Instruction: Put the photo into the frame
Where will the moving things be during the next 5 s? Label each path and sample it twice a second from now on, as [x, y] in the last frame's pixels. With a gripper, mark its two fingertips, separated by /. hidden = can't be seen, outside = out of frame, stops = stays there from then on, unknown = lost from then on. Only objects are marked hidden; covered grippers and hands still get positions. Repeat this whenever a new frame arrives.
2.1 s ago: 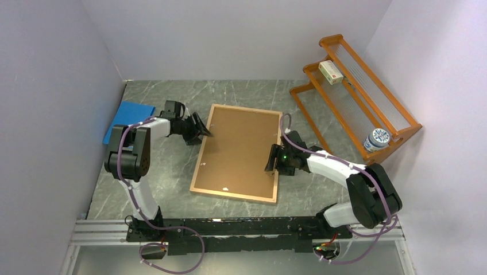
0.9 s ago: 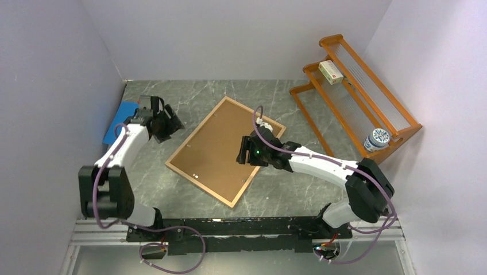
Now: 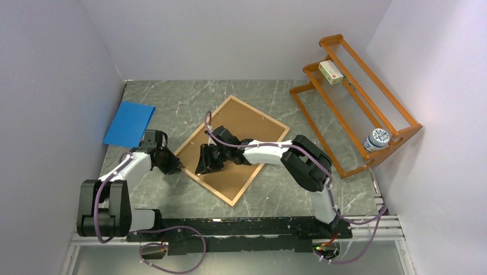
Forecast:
robot's left gripper: [180, 169]/[183, 167] [181, 165]/[185, 162] [181, 165]/[185, 161] [182, 165]/[185, 162] [180, 165]/[186, 160] [174, 165]/[187, 154] [177, 168]/[189, 156] [182, 164]/[194, 153] [183, 150]/[194, 139] [182, 145]/[193, 134] [177, 152]/[190, 141]
robot's right gripper: [196, 173]/[201, 173] [195, 167]/[201, 166] [193, 169]/[199, 168] [192, 169]/[197, 169] [192, 166]/[200, 165] [240, 121]/[258, 122] [268, 112]/[286, 114] [266, 123]/[283, 124] [276, 146]/[293, 149] [274, 158]/[292, 163] [276, 150]/[294, 156]

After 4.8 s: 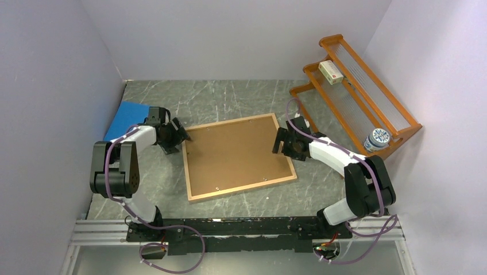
robot's left gripper: [178, 150]/[191, 140] [177, 136]/[190, 128] [192, 123]/[203, 118] [194, 129]/[204, 123] [189, 141]/[199, 133] [190, 161]/[200, 153] [189, 172]/[200, 164] [181, 173]/[193, 164] [178, 179]/[190, 168] [179, 179]/[191, 169] [187, 178]/[198, 167]
robot's right gripper: [275, 151]/[293, 157] [272, 149]/[290, 155] [253, 191]/[269, 190] [253, 187]/[271, 189] [260, 160]/[276, 166] [260, 137]/[276, 141] [259, 128]/[277, 132] [199, 141]/[214, 141] [196, 147]/[207, 145] [199, 152]/[206, 150] [203, 154]/[204, 154]

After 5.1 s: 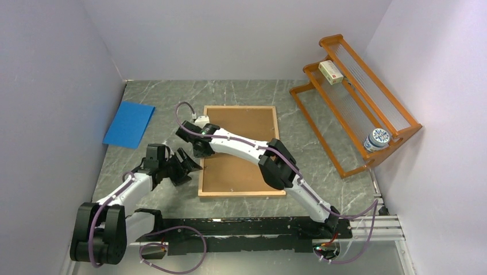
wooden picture frame: [240, 150] [240, 147] [238, 143] [226, 134] [211, 121] [197, 112] [195, 108] [201, 108] [207, 110] [215, 125] [223, 136]
robot's left gripper: [191, 177]/[201, 168] [206, 172]/[210, 167] [205, 166]/[208, 163] [192, 143]/[196, 142] [181, 122]/[185, 121] [169, 106]/[174, 106] [177, 102]/[181, 104] [184, 106]/[189, 108] [194, 110]/[198, 113] [206, 121]/[219, 134] [215, 123]/[229, 133]
robot's right gripper: [204, 155]/[204, 154] [203, 151]/[204, 151] [202, 134]/[219, 135] [230, 114]/[253, 117] [240, 116]/[261, 121] [235, 118]/[255, 124] [233, 113]/[250, 122] [217, 92]/[230, 105] [212, 80]/[224, 94] [227, 94]/[237, 107] [250, 123]/[261, 135]

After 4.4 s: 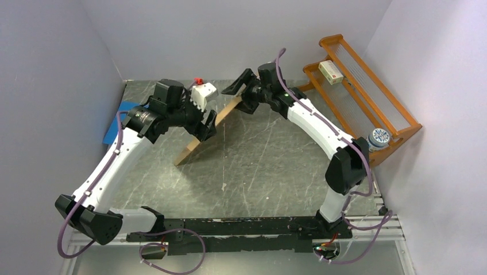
wooden picture frame: [214, 123] [222, 135] [231, 146] [234, 151] stops
robot's left gripper: [204, 119]/[217, 132] [217, 123]/[229, 134] [199, 120]/[217, 118] [190, 127]/[206, 122] [178, 146]/[195, 137] [168, 173]/[185, 161] [180, 180]/[195, 167] [185, 178]/[200, 165] [181, 164]/[196, 153] [180, 143]/[194, 132] [166, 133]/[184, 122]
robot's right gripper: [224, 92]/[234, 105] [249, 120]/[259, 132] [256, 147]/[267, 157] [260, 153]/[270, 164] [271, 152]/[284, 164] [273, 124]/[290, 132] [268, 117]/[287, 122] [266, 124]/[283, 129] [270, 136]/[287, 141] [270, 148]/[288, 154] [293, 127]/[314, 135]

